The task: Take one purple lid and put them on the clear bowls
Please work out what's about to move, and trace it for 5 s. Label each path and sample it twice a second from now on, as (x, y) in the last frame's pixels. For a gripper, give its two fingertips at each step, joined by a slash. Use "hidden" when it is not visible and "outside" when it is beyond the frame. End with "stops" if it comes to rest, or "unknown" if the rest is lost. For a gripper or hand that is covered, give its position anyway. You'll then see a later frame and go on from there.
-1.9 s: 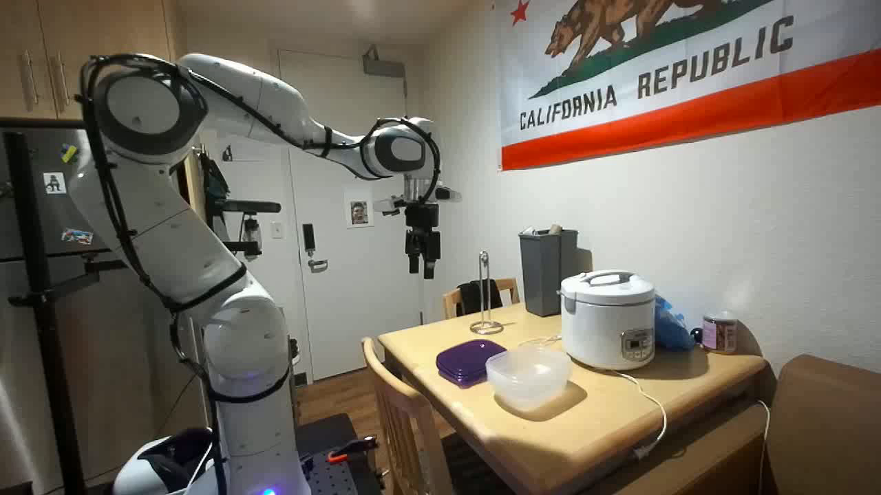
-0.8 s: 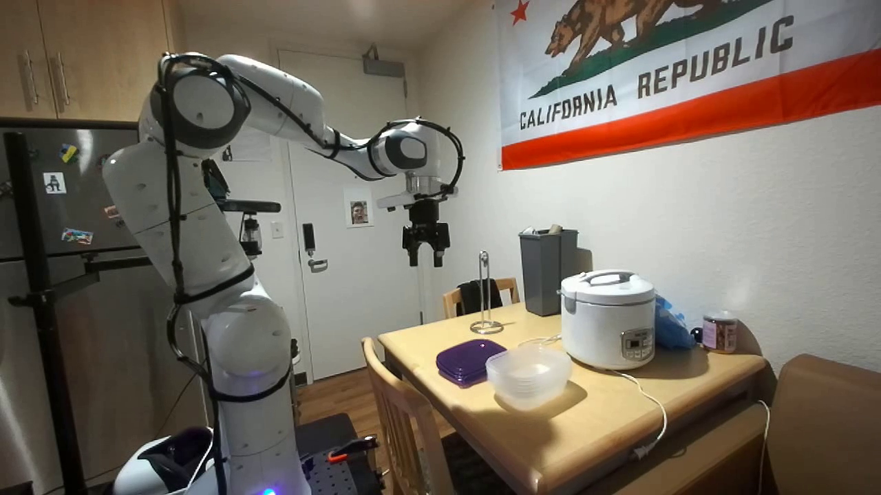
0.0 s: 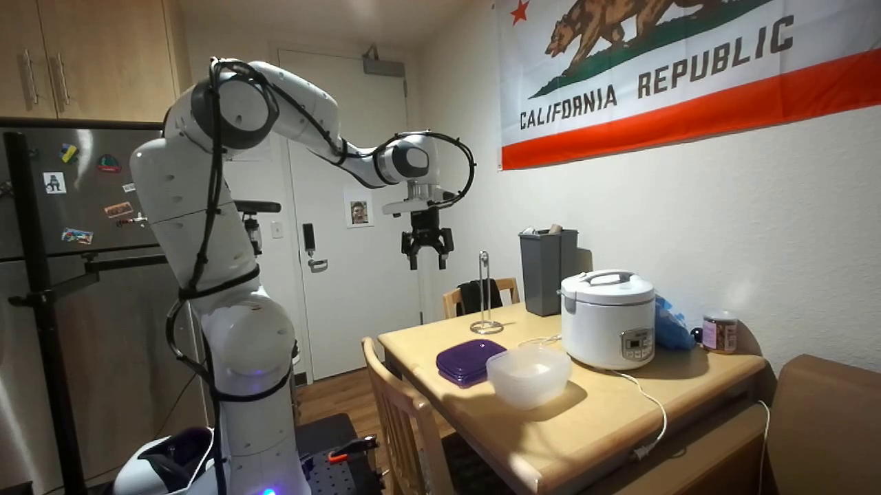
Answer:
gripper: (442, 269)/(415, 270) (443, 296)/(416, 291) (452, 313)/(426, 308) (449, 318)/(424, 309) (447, 355)/(428, 338) (447, 362)/(431, 342) (449, 364)/(435, 344) (458, 370)/(445, 350) (464, 366)/(450, 346) (477, 370)/(462, 351) (487, 370)/(472, 352)

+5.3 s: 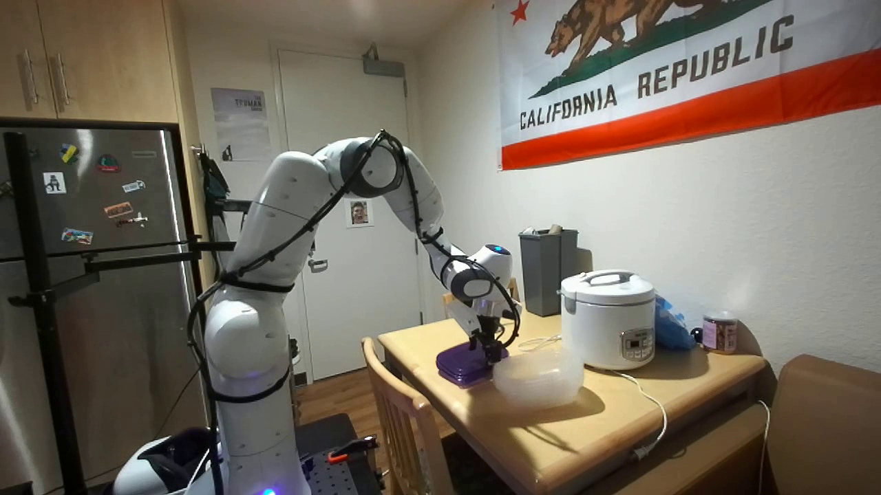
gripper: (488, 369)/(473, 351) (479, 365)/(463, 349) (472, 355)/(455, 342) (475, 369)/(458, 354) (475, 386)/(461, 369) (474, 381)/(469, 373) (473, 380)/(472, 378) (475, 382)/(471, 375) (481, 379)/(469, 359) (477, 378)/(466, 353) (482, 378)/(471, 352)

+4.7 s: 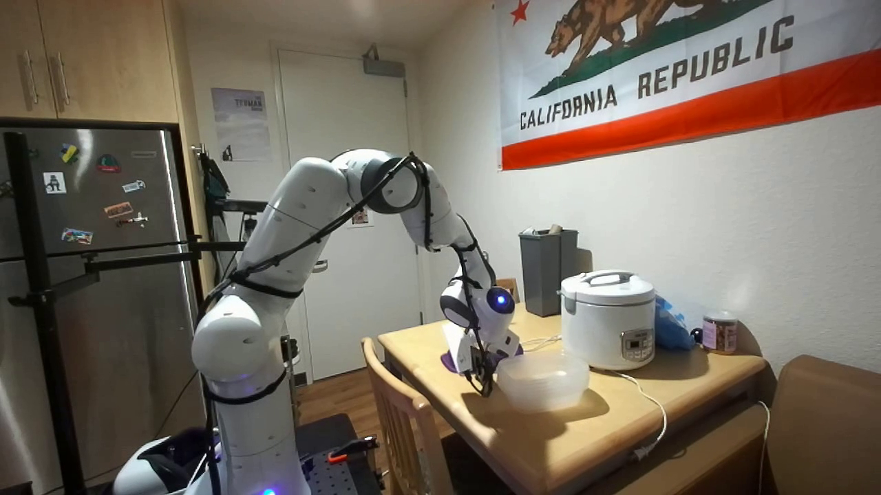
gripper: (478, 378)/(467, 351) (485, 377)/(473, 351) (487, 363)/(473, 339) stops

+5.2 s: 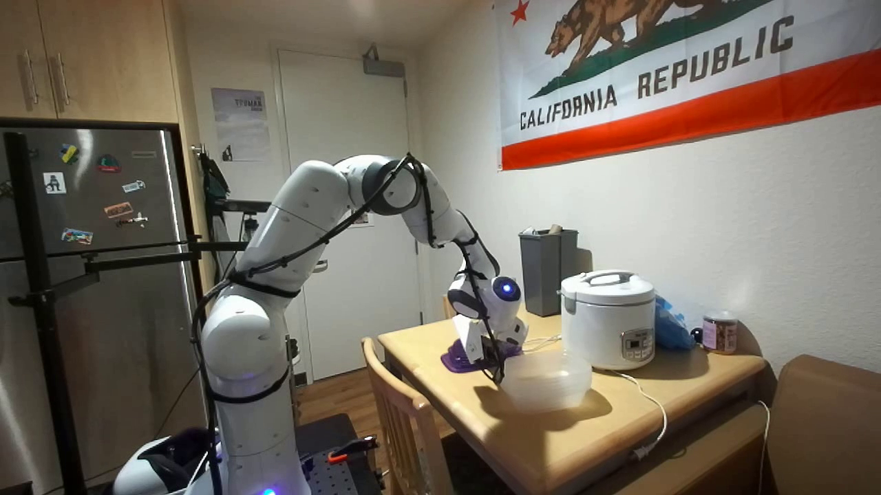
purple lid: (482, 352) (482, 352) (482, 350) (481, 346) (482, 337) (484, 326) (495, 312) (507, 303) (513, 307) (530, 320) (548, 332)
gripper: (486, 360)/(483, 353) (486, 358)/(485, 355) (484, 352)/(483, 349) (481, 344)/(479, 341) (479, 337)/(478, 335) (476, 328)/(475, 326) (480, 314)/(479, 311) (491, 305)/(490, 302) (494, 310)/(493, 307) (511, 325)/(510, 323) (528, 342)/(528, 340)

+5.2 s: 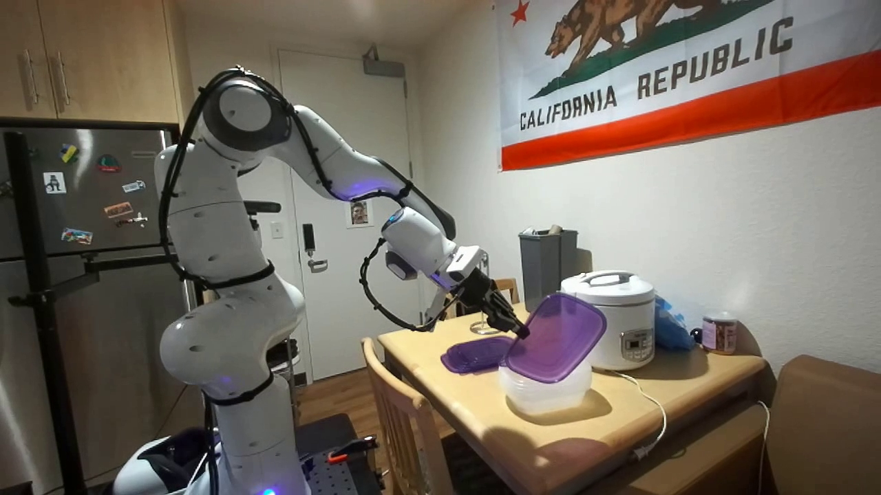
purple lid: (555, 337) (542, 322) (529, 306) (517, 305) (509, 318) (508, 326) (513, 328) (520, 327) (535, 325) (545, 332) (549, 345)
gripper: (526, 335)/(525, 333) (513, 307)/(512, 305) (508, 297)/(507, 295) (504, 303)/(502, 301) (501, 327)/(499, 324) (499, 325)/(498, 322) (497, 322)/(496, 319) (499, 325)/(497, 322) (513, 330)/(512, 327) (524, 332)/(523, 329) (533, 348)/(532, 345)

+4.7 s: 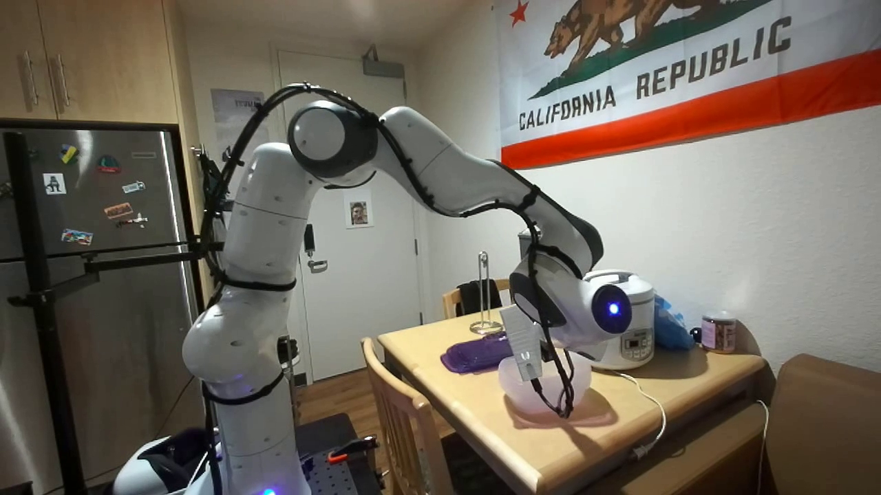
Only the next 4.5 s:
purple lid: (548, 336) (549, 350) (547, 357) (546, 364) stops
gripper: (526, 339)/(525, 335) (536, 352)/(535, 349) (538, 370)/(538, 366) (543, 382)/(542, 378) (546, 377)/(545, 373) (546, 383)/(543, 362) (553, 394)/(545, 355) (546, 380)/(534, 340) (512, 337)/(497, 304) (484, 311)/(466, 285)

